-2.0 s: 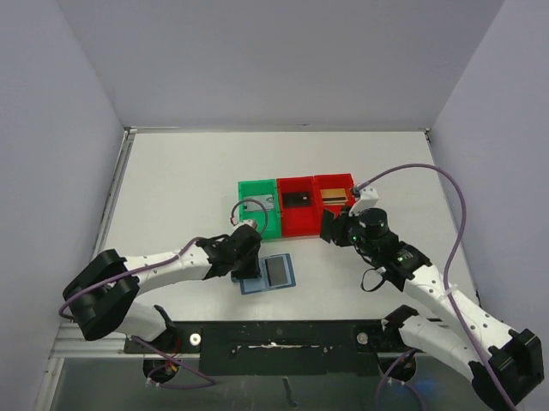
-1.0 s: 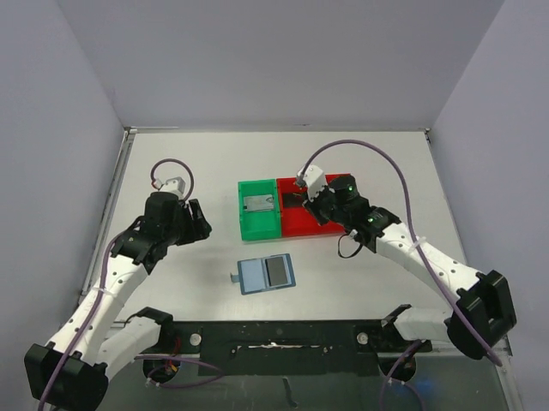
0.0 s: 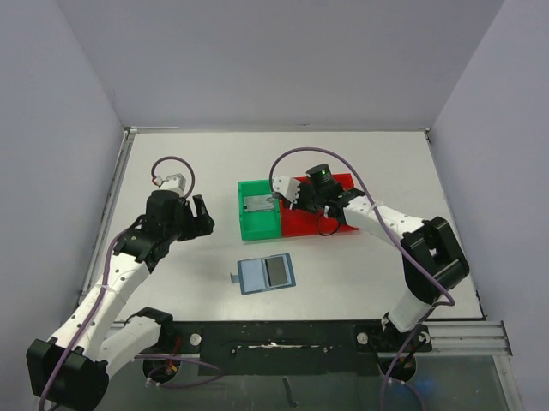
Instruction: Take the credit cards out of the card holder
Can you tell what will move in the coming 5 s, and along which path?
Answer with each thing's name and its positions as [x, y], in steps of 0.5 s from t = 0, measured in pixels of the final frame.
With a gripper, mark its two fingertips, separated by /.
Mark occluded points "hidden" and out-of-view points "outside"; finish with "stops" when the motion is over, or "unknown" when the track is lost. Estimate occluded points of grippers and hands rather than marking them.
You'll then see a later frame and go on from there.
robot's left gripper: [192, 226]/[213, 222] [191, 226]/[213, 222] [191, 226]/[213, 222] [193, 228]/[214, 223] [193, 228]/[215, 224] [195, 228]/[216, 224] [195, 228]/[217, 225] [210, 235]/[230, 230] [251, 256]/[265, 253] [258, 260]/[268, 256] [262, 267]/[271, 263]
robot's right gripper: [300, 201]/[300, 201] [296, 194]/[296, 194] [295, 196]/[296, 194] [295, 201]/[297, 191] [295, 202]/[298, 189] [295, 203]/[299, 187] [294, 183]/[315, 161] [302, 212]/[323, 215] [283, 256]/[297, 261] [280, 262]/[286, 264] [280, 265]/[284, 267]

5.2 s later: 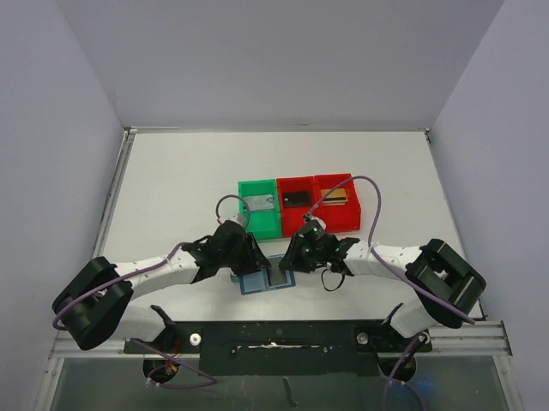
black credit card: [276, 271] [273, 271] [272, 271] [272, 271] [272, 271] [270, 272] [268, 273] [265, 274] [263, 274] [259, 274] [255, 273]
robot's left gripper: [262, 268]/[270, 265] [263, 273]/[267, 271] [264, 273]/[264, 273] [263, 273]/[264, 273] [265, 273]/[266, 272] [260, 274]/[260, 274] [257, 275]/[257, 275] [257, 276]/[257, 276] [260, 277]/[263, 275] [260, 272]/[260, 272] [254, 274]/[254, 274]
robot's right gripper: [280, 266]/[284, 267] [278, 266]/[281, 267] [278, 266]/[281, 267] [277, 266]/[280, 267] [277, 265]/[280, 267] [278, 265]/[281, 266] [276, 257]/[281, 258] [268, 270]/[273, 271] stops

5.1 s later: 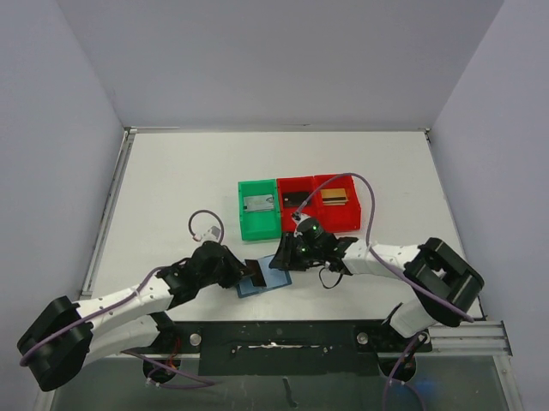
black credit card: [255, 273] [260, 258] [264, 243] [273, 244] [276, 243] [278, 241] [278, 240] [281, 237] [287, 233] [306, 215] [332, 192]
robot's left gripper: [254, 273]/[254, 273] [258, 257]/[258, 257] [262, 243]/[262, 243] [271, 244]/[271, 244] [270, 234]/[270, 234] [275, 241]/[275, 241] [274, 241]/[274, 241] [274, 238]/[274, 238] [265, 235]/[272, 233] [233, 222]/[251, 219] [182, 220]/[203, 211]
robot's right gripper: [271, 265]/[277, 267] [288, 241]/[304, 243] [302, 229]/[317, 236] [292, 236]/[297, 239] [280, 236]/[282, 236] [280, 236]/[281, 237] [281, 237]/[281, 238] [281, 237]/[281, 237] [287, 235]/[287, 235] [311, 209]/[311, 209] [347, 190]/[347, 190]

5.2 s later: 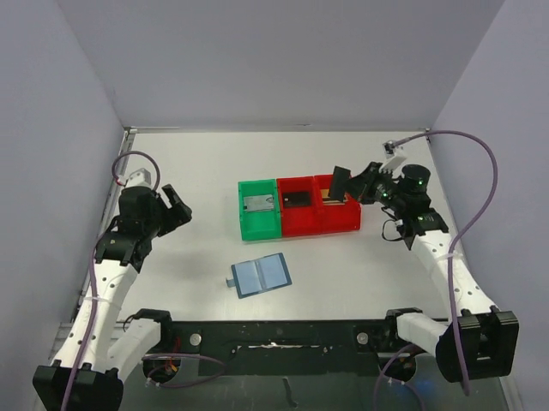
black credit card: [340, 184] [328, 196] hidden [310, 195] [304, 196] [298, 196] stops
robot's left gripper: [170, 220]/[190, 210] [167, 230]/[188, 221] [162, 225]/[183, 215] [165, 224]/[186, 215] stops
robot's right gripper: [341, 184]/[341, 184] [315, 195]/[315, 195] [320, 186]/[320, 186] [318, 189]/[318, 189] [307, 190]/[307, 190] [300, 195]/[300, 195] [296, 191]/[296, 191] [294, 185]/[294, 185] [295, 193]/[295, 191] [294, 201]/[295, 192] [291, 193]/[296, 180]

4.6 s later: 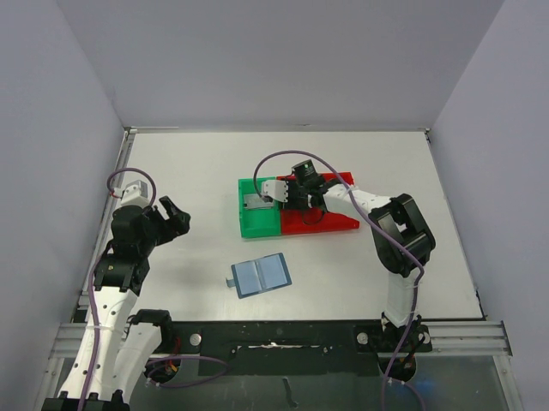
robot's left gripper: [167, 223]/[188, 215] [171, 223]/[192, 215] [208, 233]/[223, 227] [245, 268]/[261, 262] [240, 273]/[256, 267] [241, 282]/[250, 279] [244, 284]/[246, 283] [245, 284]/[245, 284] stops
robot's right gripper: [294, 201]/[295, 192] [289, 189]/[299, 174] [298, 222]/[315, 223] [284, 244]/[300, 247] [277, 257]/[290, 259] [273, 262]/[282, 263] [273, 265]/[282, 267] [277, 265]/[286, 267] [269, 268]/[271, 269] [267, 263]/[282, 264] [269, 266]/[283, 266]

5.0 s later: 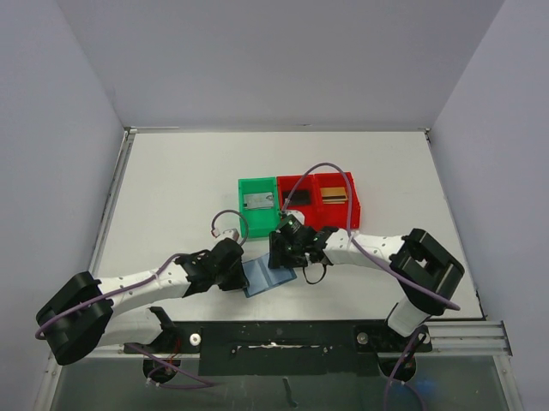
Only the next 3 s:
robot's left gripper: [249, 284]/[249, 284] [249, 284]/[249, 284] [250, 284]/[250, 284] [249, 285]/[256, 284] [254, 280]/[258, 280] [236, 249]/[257, 248] [166, 206]/[190, 195]
robot's right gripper: [270, 266]/[283, 266] [265, 269]/[275, 268] [269, 266]/[285, 265] [266, 267]/[276, 267] [277, 270]/[290, 271] [322, 217]/[350, 225] [354, 169]/[387, 174]

